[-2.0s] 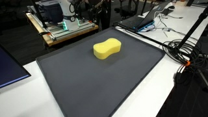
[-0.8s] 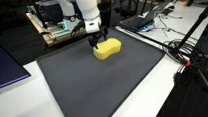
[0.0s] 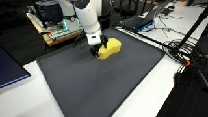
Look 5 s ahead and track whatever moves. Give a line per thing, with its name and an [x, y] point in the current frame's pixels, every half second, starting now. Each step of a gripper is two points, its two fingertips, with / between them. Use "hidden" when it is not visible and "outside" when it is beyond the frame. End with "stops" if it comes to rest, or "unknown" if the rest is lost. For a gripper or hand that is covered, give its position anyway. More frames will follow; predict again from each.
gripper: [98, 56]/[105, 48] [101, 55]/[105, 50] [103, 53]/[104, 51] [103, 52]/[104, 51] [103, 52]/[104, 51] [101, 54]/[105, 49] [98, 54]/[104, 46] [94, 49]/[101, 40] [95, 38]/[105, 31] [98, 31]/[108, 27] [101, 26]/[111, 22]

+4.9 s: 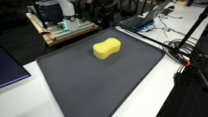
gripper: [101, 26]/[112, 22] [100, 26]/[111, 22] [104, 21]/[117, 20] [108, 29]/[120, 31] [104, 38]/[115, 42] [104, 40]/[115, 45] [102, 41]/[114, 45] [95, 42]/[109, 43] [95, 43]/[108, 44] [88, 57]/[100, 53] [86, 62]/[97, 55]

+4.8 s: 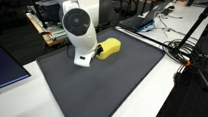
gripper: [86, 61]/[97, 55] [88, 62]/[97, 54] [86, 63]/[95, 54] [82, 64]/[91, 55] [82, 61]/[90, 52] [82, 56]/[90, 47] [81, 52]/[89, 44] [80, 49]/[88, 42] [81, 44]/[90, 39] [82, 43]/[91, 37] [83, 30]/[94, 24]

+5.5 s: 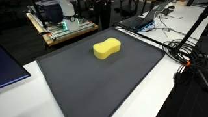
gripper: [94, 14]/[104, 10] [95, 14]/[105, 10] [103, 11]/[108, 8] [111, 16]/[112, 13] [112, 25]/[108, 23] [113, 29]/[107, 26] [112, 33]/[106, 30] [112, 41]/[106, 38] [111, 46]/[104, 43] [112, 47]/[104, 44] [112, 48]/[104, 44]

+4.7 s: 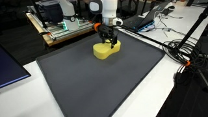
gripper: [112, 48]/[104, 44] [111, 49]/[105, 45] [110, 48]/[107, 46] [109, 48]/[108, 47] [109, 48]/[108, 47] [110, 47]/[109, 46] [110, 46]/[109, 45] [112, 47]/[107, 44] [111, 44]/[104, 38] [105, 40]/[102, 33] [104, 35]/[105, 28]

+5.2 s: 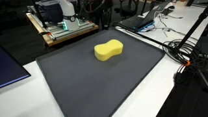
gripper: [107, 30]/[109, 23] [108, 21]/[113, 15] [108, 22]/[113, 16] [117, 23]/[121, 17] [116, 29]/[122, 23] [117, 37]/[124, 31] [120, 46]/[126, 39] [121, 53]/[127, 45] [119, 56]/[125, 48] [115, 57]/[122, 50] [111, 55]/[118, 48]

